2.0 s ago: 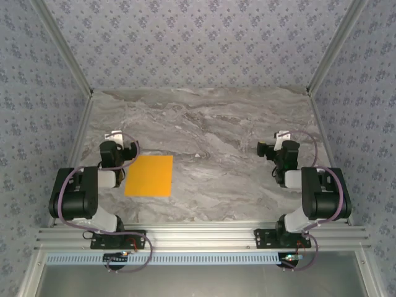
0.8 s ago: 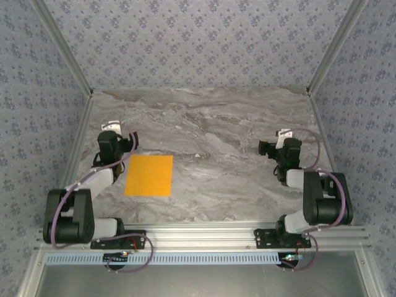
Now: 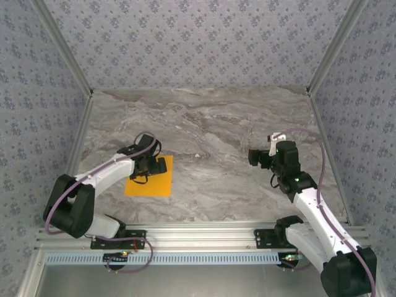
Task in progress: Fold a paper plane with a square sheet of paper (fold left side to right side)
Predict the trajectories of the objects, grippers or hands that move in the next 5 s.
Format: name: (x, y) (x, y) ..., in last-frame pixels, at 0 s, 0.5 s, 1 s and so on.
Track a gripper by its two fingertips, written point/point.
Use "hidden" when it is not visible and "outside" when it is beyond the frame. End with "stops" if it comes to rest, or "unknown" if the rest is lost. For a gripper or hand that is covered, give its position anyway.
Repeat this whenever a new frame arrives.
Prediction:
orange paper sheet: (149, 175) (156, 173) (178, 164) (195, 161) (195, 161) (195, 161) (194, 161) (193, 160) (192, 158) (198, 145) (202, 136)
robot's left gripper: (139, 173)/(160, 168) (147, 176)/(168, 173) (173, 164)/(193, 163) (187, 161)/(206, 158) (176, 166)/(192, 159) (176, 168)/(190, 163) (176, 168)/(189, 163) (176, 168)/(189, 163) (171, 161)/(183, 155) (166, 143)/(176, 138) (179, 127)/(186, 128)
robot's right gripper: (253, 150)/(275, 150) (253, 151)/(276, 151) (254, 153)/(277, 152) (247, 157)/(268, 157) (218, 147)/(238, 148) (203, 147)/(223, 147) (200, 151)/(219, 151) (194, 156)/(209, 156) (193, 159)/(198, 159) (199, 141)/(201, 141) (202, 141)/(203, 140)

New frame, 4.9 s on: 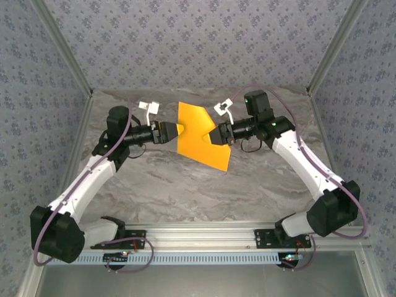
orange paper sheet: (202, 135) (201, 138) (200, 156) (199, 167) (204, 168) (206, 167) stops
robot's left gripper: (176, 127)/(183, 128) (187, 130)/(187, 130) (188, 148)/(188, 148) (184, 162)/(184, 162) (188, 159)/(192, 157) (200, 160)/(206, 157) (201, 159)/(205, 157) (199, 159)/(204, 157) (193, 162)/(201, 159) (195, 166)/(203, 163) (195, 166)/(203, 164)
robot's right gripper: (202, 140)/(203, 139) (204, 140)/(205, 138) (219, 139)/(230, 136) (214, 159)/(216, 159) (212, 167)/(214, 168) (209, 165)/(215, 166) (207, 154)/(214, 157) (208, 161)/(209, 161) (212, 162)/(213, 163) (213, 163)/(215, 163) (217, 152)/(226, 153)

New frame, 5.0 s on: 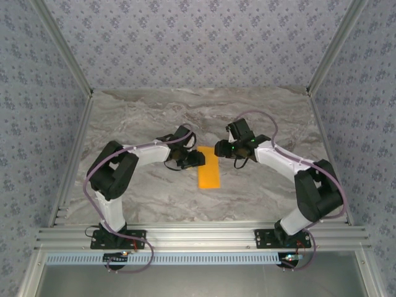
robot's right gripper: (217, 151)/(227, 153) (222, 154)/(232, 156) (222, 155)/(232, 156) (220, 156)/(230, 157) (216, 164)/(217, 164) (215, 166)/(216, 166) (218, 160)/(220, 161) (221, 158)/(223, 158) (217, 163)/(217, 163) (215, 167)/(216, 167) (215, 167)/(216, 168)

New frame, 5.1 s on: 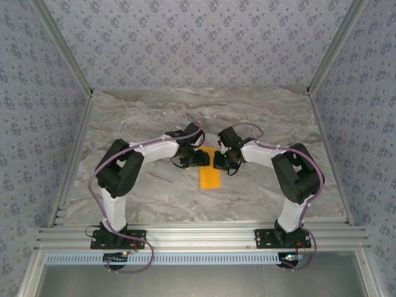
robot's left gripper: (195, 166)/(206, 165) (203, 164)/(209, 163) (202, 170)/(206, 170) (194, 168)/(198, 167) (204, 167)/(207, 166) (205, 170)/(207, 169) (205, 170)/(207, 169) (205, 175)/(207, 175) (202, 188)/(204, 187) (206, 179)/(209, 179) (204, 191)/(205, 191)
robot's right gripper: (216, 168)/(216, 168) (216, 168)/(216, 168) (216, 168)/(216, 168) (216, 168)/(216, 168) (216, 168)/(216, 168) (216, 165)/(216, 165) (206, 152)/(207, 153) (206, 157)/(207, 157) stops

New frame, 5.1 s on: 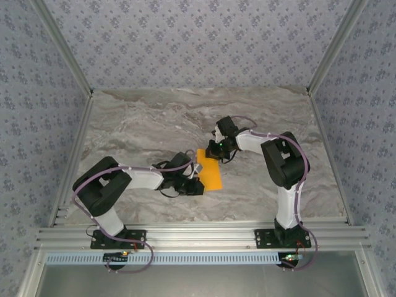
robot's left gripper: (202, 194)/(204, 193) (203, 169)/(204, 169) (206, 176)/(207, 175) (207, 177)/(208, 177) (207, 177)/(208, 177) (207, 174)/(209, 174) (206, 169)/(208, 169) (203, 166)/(205, 166) (197, 151)/(198, 151) (190, 144)/(192, 143) (199, 152)/(202, 152)
robot's right gripper: (206, 158)/(207, 158) (207, 158)/(207, 158) (206, 158)/(207, 158) (207, 145)/(213, 146) (215, 178)/(216, 178) (216, 184)/(217, 184) (216, 184)/(217, 184) (217, 184)/(217, 184) (217, 184)/(217, 184) (214, 184)/(214, 184) (214, 170)/(223, 171)

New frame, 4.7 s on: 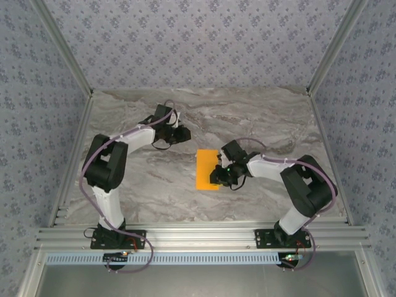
robot's left gripper: (188, 139)/(191, 138) (200, 156)/(203, 156) stops
robot's right gripper: (211, 183)/(214, 184) (218, 172)/(228, 174) (220, 172)/(230, 175) (214, 179)/(223, 182) (214, 179)/(222, 182) (211, 176)/(219, 179) (210, 176)/(219, 179) (203, 172)/(212, 175) (204, 171)/(212, 174) (204, 169)/(213, 171) (214, 164)/(224, 167)

